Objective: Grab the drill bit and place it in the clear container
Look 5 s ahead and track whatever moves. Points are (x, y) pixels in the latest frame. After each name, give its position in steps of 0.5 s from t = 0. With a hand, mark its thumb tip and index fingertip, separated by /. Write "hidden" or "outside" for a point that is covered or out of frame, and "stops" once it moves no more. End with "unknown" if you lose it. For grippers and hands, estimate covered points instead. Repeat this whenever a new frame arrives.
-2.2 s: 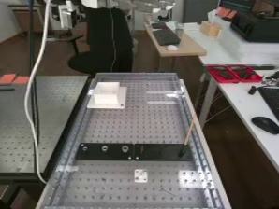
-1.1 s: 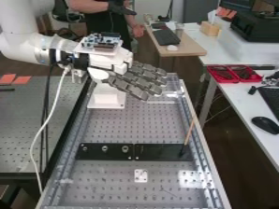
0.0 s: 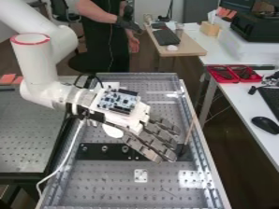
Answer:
five-fingered robot hand: (147, 125)/(179, 133) (153, 133)/(170, 133) (157, 139)/(172, 138) (159, 142)/(170, 143) (160, 144)/(169, 146) (161, 145)/(168, 146) (161, 146)/(167, 147) (160, 147)/(165, 149) (160, 148)/(165, 149) (160, 147)/(165, 148) (161, 136)/(166, 137)
human hand, gloved on the left: (136, 26)/(143, 31) (137, 29)/(143, 32) (140, 31)/(146, 34) (142, 33)/(147, 36) (142, 33)/(147, 37) (142, 35)/(147, 38) (143, 36)/(147, 38) (143, 36)/(147, 39) (143, 36)/(147, 39) (143, 35)/(146, 38) (144, 26)/(148, 27)

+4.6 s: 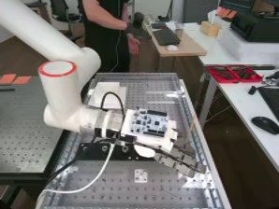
thin metal drill bit: hidden hidden (162, 102) (159, 91) (156, 80) (154, 74) (153, 84) (153, 89) (151, 92) stops
five-fingered robot hand: (160, 146)/(165, 147) (161, 133)/(166, 135) (160, 96)/(165, 97) (157, 85)/(162, 86) (154, 74)/(159, 75) (152, 68)/(157, 69) (151, 80)/(156, 81) (151, 84)/(156, 85) (149, 84)/(167, 84) (150, 79)/(178, 78) (150, 63)/(181, 63)
human hand, gloved on the left: (143, 34)/(146, 36) (144, 24)/(148, 25) (144, 10)/(149, 10) (144, 12)/(148, 12) (144, 14)/(148, 14) (144, 17)/(148, 17) (145, 21)/(149, 22) (145, 23)/(150, 23) (144, 22)/(151, 23) (142, 15)/(150, 17) (136, 4)/(144, 6)

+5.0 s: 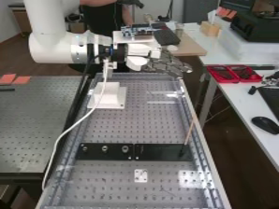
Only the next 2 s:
five-fingered robot hand: (150, 63)/(181, 63) (142, 50)/(175, 48) (134, 42)/(171, 39) (136, 39)/(173, 37) (137, 36)/(175, 34)

